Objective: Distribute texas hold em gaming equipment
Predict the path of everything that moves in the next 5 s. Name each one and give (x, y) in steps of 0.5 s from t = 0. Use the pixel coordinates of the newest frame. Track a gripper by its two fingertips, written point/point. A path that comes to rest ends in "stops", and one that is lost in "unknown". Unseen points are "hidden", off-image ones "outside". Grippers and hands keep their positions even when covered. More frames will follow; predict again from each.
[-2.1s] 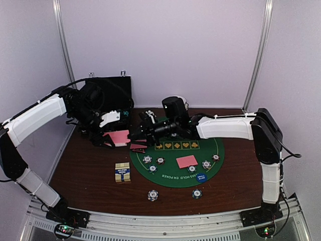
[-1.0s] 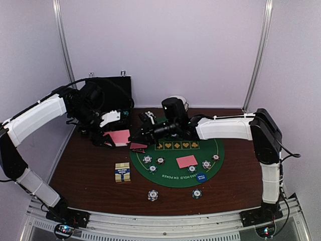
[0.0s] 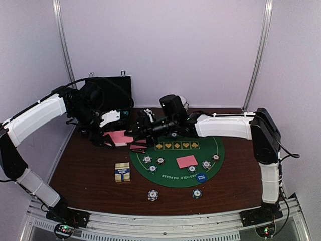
deck of red-backed cards: (116, 138) (116, 138) (116, 139) (117, 139) (117, 139) (117, 139) (117, 141) (116, 141) (115, 143) (116, 144) (116, 145)
red-backed playing card: (121, 137) (120, 137) (121, 137) (122, 137) (120, 137) (118, 137) (118, 139) (117, 139) (116, 141) (116, 143) (117, 144)
robot's left gripper: (115, 135)/(114, 147) (115, 135)/(114, 147) (116, 136)/(115, 148) (117, 136)/(116, 148) (117, 136)/(117, 147) (116, 135)/(116, 147) (117, 138)/(116, 150) (117, 138)/(116, 150) (119, 141)/(115, 158) (119, 142)/(115, 158) (120, 137)/(116, 156)
robot's right gripper: (125, 135)/(131, 143) (118, 140)/(125, 147) (120, 137)/(127, 145) (116, 136)/(119, 141) (110, 136)/(113, 142) (108, 134)/(112, 143) (117, 137)/(120, 143) (118, 138)/(119, 140) (115, 140)/(116, 142) (116, 143)/(117, 145) (117, 143)/(118, 145)

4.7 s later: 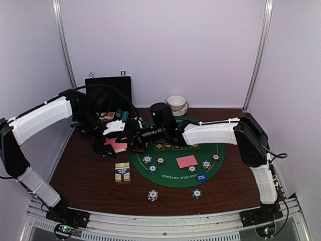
robot's right gripper: (116, 143)/(117, 145) (118, 144)/(119, 146) (119, 143)/(119, 145) (118, 142)/(119, 144) (119, 142)/(120, 145) (116, 142)/(120, 150) (117, 145)/(122, 151) (121, 144)/(126, 150) (125, 145)/(130, 150) (130, 147)/(132, 149) (133, 146)/(133, 146)

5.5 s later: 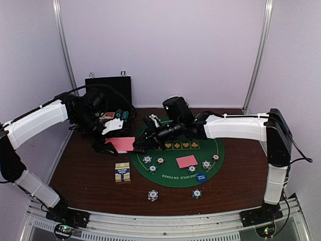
red-backed playing card: (123, 144) (124, 142) (125, 141) (127, 138) (141, 130) (141, 130) (139, 140) (138, 141) stops
robot's right gripper: (134, 145)/(134, 145) (137, 141)/(137, 141) (133, 139)/(135, 142) (132, 141)/(132, 141) (148, 130)/(148, 130) (148, 130)/(148, 130) (144, 139)/(144, 139) (145, 144)/(149, 147) (144, 130)/(157, 139) (140, 155)/(157, 162) (138, 137)/(150, 149)

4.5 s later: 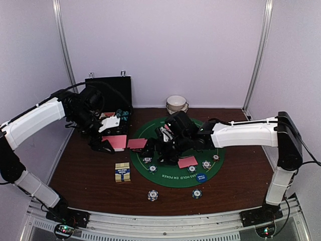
red-backed playing card: (115, 142) (115, 141) (115, 140) (115, 140) (117, 140) (121, 140) (125, 140) (132, 137) (149, 124) (168, 118) (177, 119)
robot's right gripper: (141, 155)/(158, 162) (136, 135)/(148, 147) (121, 138)/(131, 147) (112, 138)/(123, 148) (115, 140)/(125, 149) (120, 140)/(126, 146) (124, 140)/(127, 143) (131, 138)/(131, 138) (149, 125)/(149, 125) (176, 113)/(176, 113) (177, 116)/(177, 116)

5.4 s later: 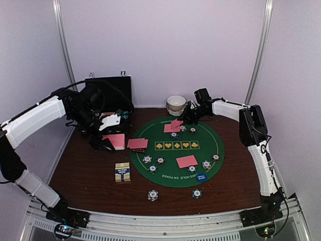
red-backed playing card: (114, 141) (114, 141) (114, 141) (114, 140) (113, 139) (113, 138) (117, 139) (122, 138) (128, 137) (133, 136) (173, 140)
robot's right gripper: (179, 120)/(180, 121) (181, 116)/(185, 119) (169, 111)/(178, 116) (134, 136)/(143, 144) (120, 135)/(128, 144) (111, 139)/(119, 147) (114, 140)/(121, 147) (121, 139)/(126, 143) (126, 140)/(127, 140) (136, 138)/(136, 138) (177, 137)/(177, 137)

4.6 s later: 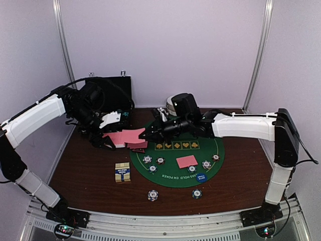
red-backed playing card: (133, 136) (178, 140) (191, 153) (191, 158) (192, 161) (192, 161) (193, 162) (193, 163) (193, 164) stops
robot's right gripper: (140, 137)/(140, 137) (182, 140)/(182, 140) (194, 155)/(194, 155) (197, 158)/(197, 158) (199, 152)/(206, 155) (183, 142)/(190, 144) (177, 152)/(184, 152) (179, 154)/(185, 154) (184, 159)/(189, 158) (182, 156)/(192, 155) (162, 140)/(178, 145)

